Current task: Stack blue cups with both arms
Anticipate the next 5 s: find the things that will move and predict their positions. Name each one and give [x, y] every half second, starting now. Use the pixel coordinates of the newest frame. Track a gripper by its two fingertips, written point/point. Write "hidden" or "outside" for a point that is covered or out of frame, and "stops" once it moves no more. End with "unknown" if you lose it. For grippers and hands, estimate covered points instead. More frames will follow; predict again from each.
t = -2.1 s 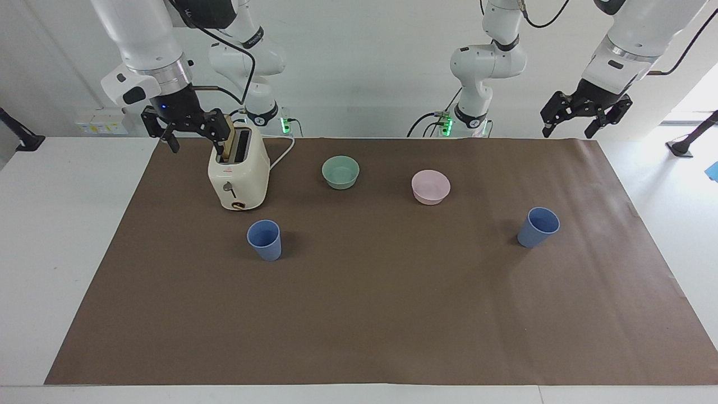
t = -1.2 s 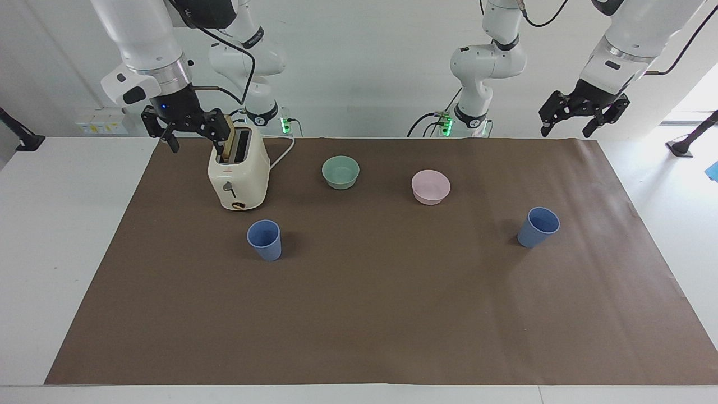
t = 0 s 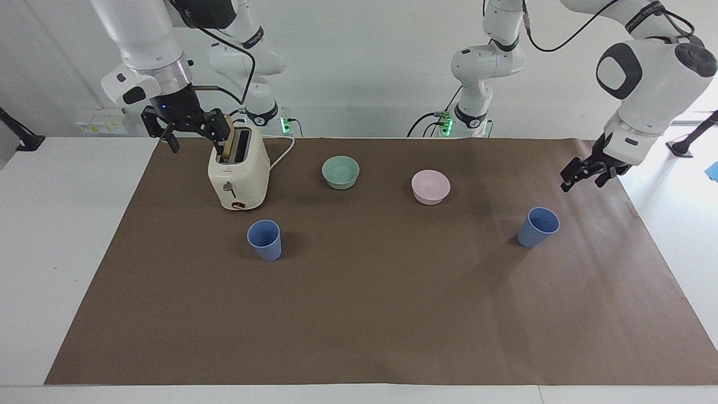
blue cup: [538, 227] [538, 227] [538, 227] [540, 231] [519, 236] [452, 237] [401, 241] [390, 239] stops
robot's left gripper: [566, 190]/[598, 185] [548, 219]/[577, 214] [543, 228]/[566, 224] [556, 231]/[558, 231] [547, 235]/[548, 235] [458, 235]/[460, 234] [412, 240]/[413, 240] [403, 238]/[404, 238] [396, 239]/[411, 237] [428, 235]/[460, 229] [502, 211]/[537, 208]
robot's right gripper: [178, 150]/[220, 152] [178, 150]/[220, 152] [178, 150]/[220, 152] [178, 150]/[220, 152] [178, 150]/[220, 152] [178, 150]/[220, 152] [178, 150]/[220, 152] [178, 150]/[220, 152] [178, 150]/[220, 152] [181, 156]/[222, 157] [196, 190]/[234, 191]

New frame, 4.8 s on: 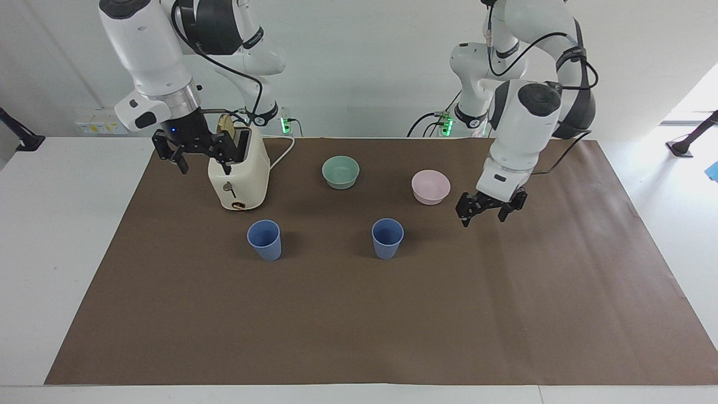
blue cup: [265, 239] [265, 239] [265, 239] [265, 239] [268, 238] [282, 217] [339, 215] [386, 214] [395, 216] [390, 219] [388, 219]
robot's left gripper: [469, 224]/[502, 219] [530, 193]/[567, 193] [538, 154]/[577, 155] [545, 149]/[584, 150] [545, 143]/[585, 145] [543, 140]/[582, 142] stops
robot's right gripper: [188, 172]/[227, 173] [209, 213]/[244, 214] [223, 235]/[256, 235] [234, 240]/[261, 239] [253, 240]/[254, 240] [263, 216]/[265, 216] [320, 215]/[322, 215] [370, 210]/[372, 210] [377, 217]/[379, 217] stops

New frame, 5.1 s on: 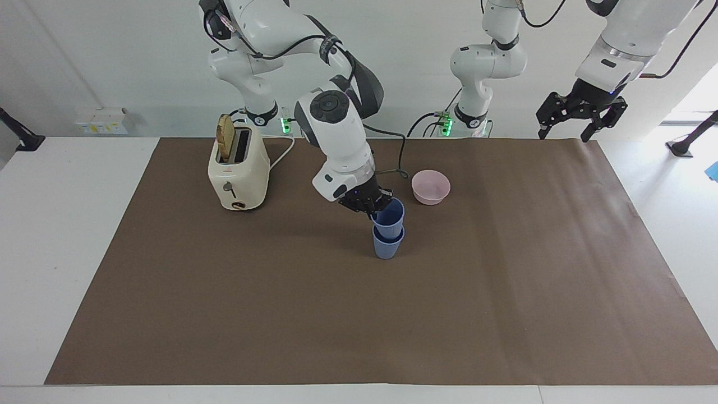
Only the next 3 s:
blue cup: [388, 219] [385, 222] [386, 236] stops
robot's right gripper: [372, 218]/[373, 217] [366, 219]/[372, 219] [352, 218]/[384, 217] [317, 222]/[352, 225] [272, 210]/[308, 215] [195, 187]/[236, 189] [170, 147]/[213, 150]

